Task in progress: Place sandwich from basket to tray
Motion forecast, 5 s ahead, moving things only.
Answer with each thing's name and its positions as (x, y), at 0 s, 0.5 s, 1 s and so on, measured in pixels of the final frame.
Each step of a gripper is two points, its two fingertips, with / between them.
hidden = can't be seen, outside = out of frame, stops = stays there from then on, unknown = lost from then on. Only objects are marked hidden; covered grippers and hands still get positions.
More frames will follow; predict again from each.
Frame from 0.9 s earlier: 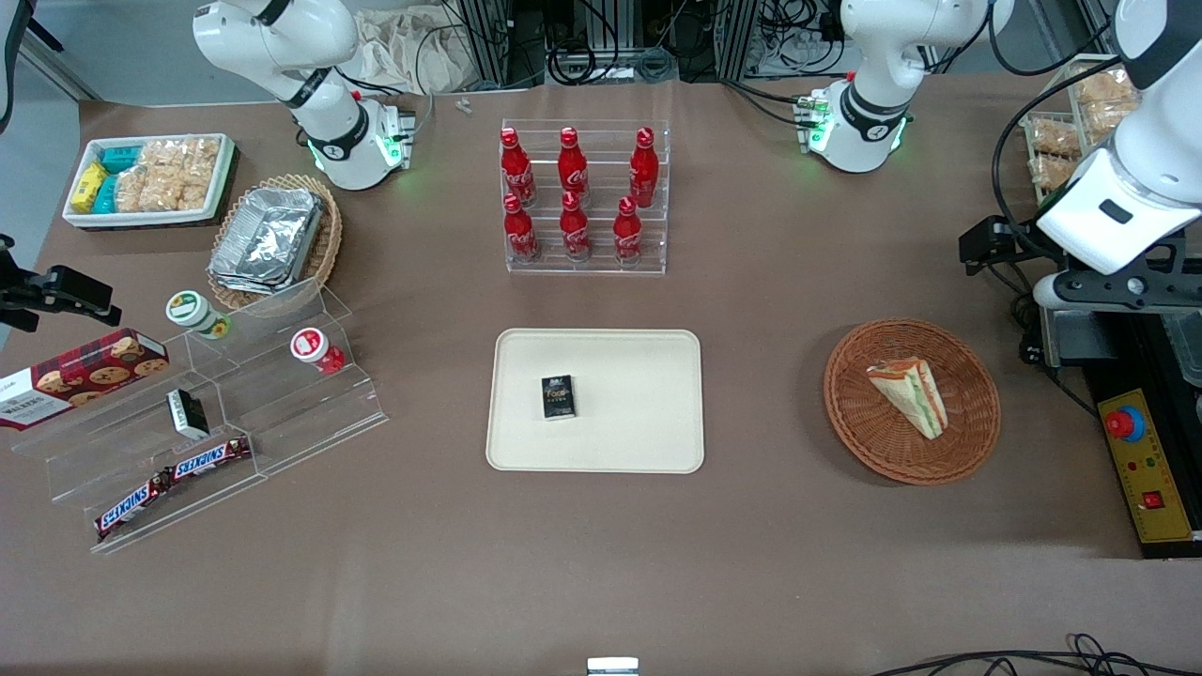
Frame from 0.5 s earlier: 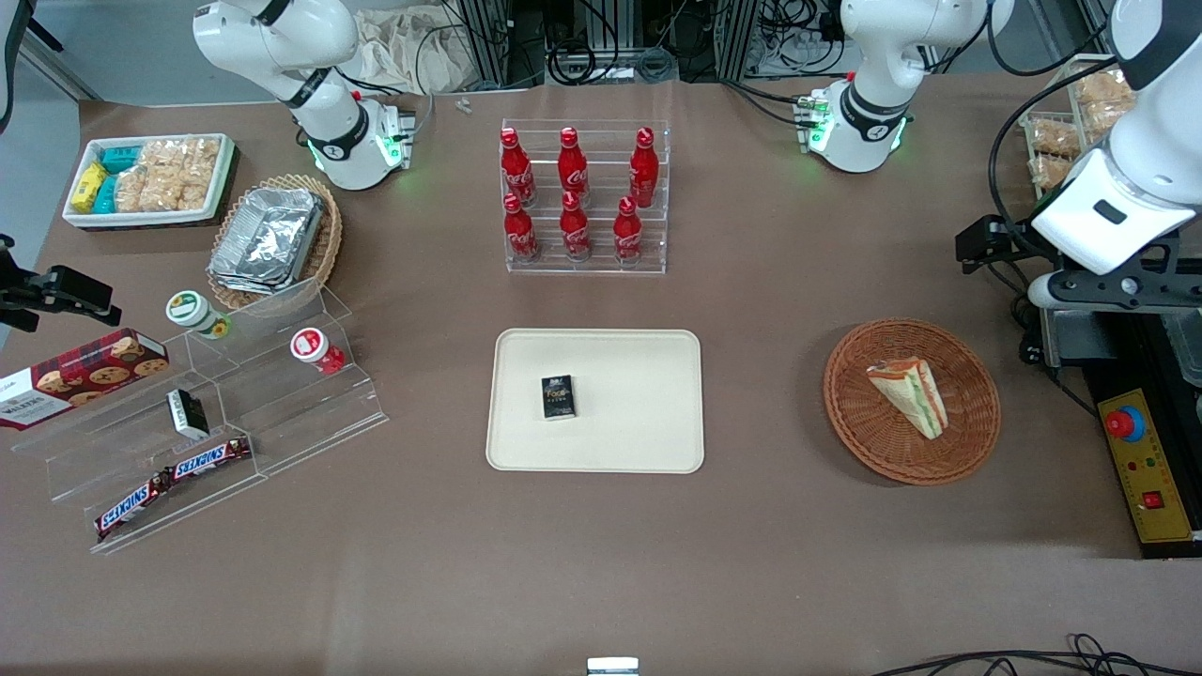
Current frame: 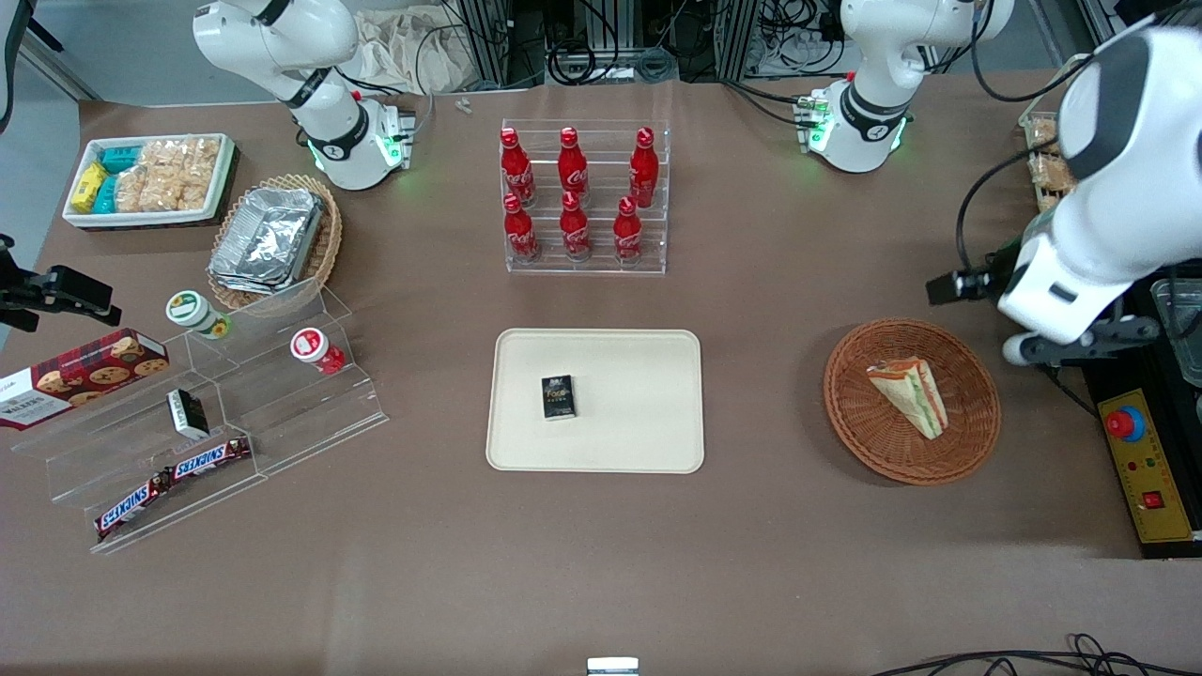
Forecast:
wrapped triangular sandwich: (911, 394) (911, 394) (911, 394) (911, 398) (868, 373) (737, 365) (671, 399) (672, 409) stops
gripper: (939, 310)/(1010, 297) (906, 376)/(957, 352) (892, 411)/(932, 383) (895, 413)/(916, 398) (894, 376)/(912, 366) (708, 357)/(720, 355) (661, 388)/(671, 389) (657, 399)/(687, 402) (738, 378)/(803, 373) (879, 311)/(952, 309) (951, 231)/(1029, 222)

